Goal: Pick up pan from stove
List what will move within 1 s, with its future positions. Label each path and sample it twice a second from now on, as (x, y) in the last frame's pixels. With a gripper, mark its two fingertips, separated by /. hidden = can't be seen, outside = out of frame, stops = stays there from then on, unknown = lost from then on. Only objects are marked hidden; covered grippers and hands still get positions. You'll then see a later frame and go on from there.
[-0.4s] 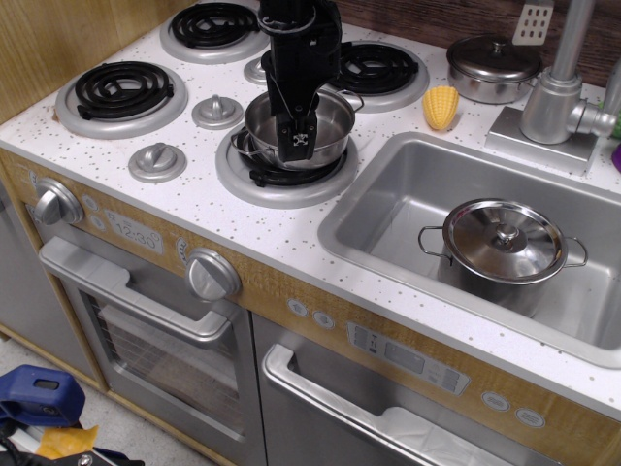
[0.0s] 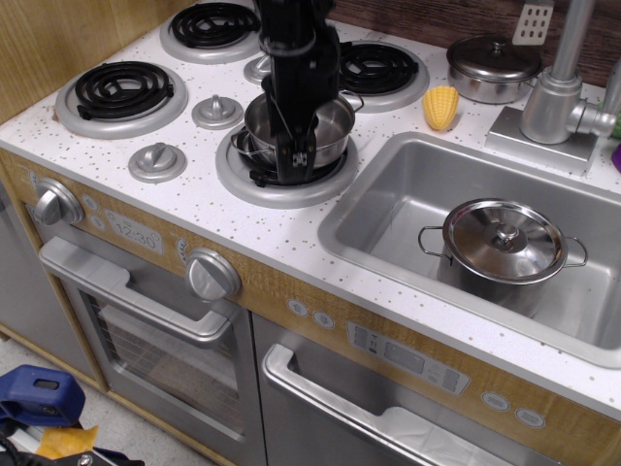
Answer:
black robot gripper: (295, 183)/(308, 128) (292, 191)/(302, 147) (290, 183)/(295, 161)

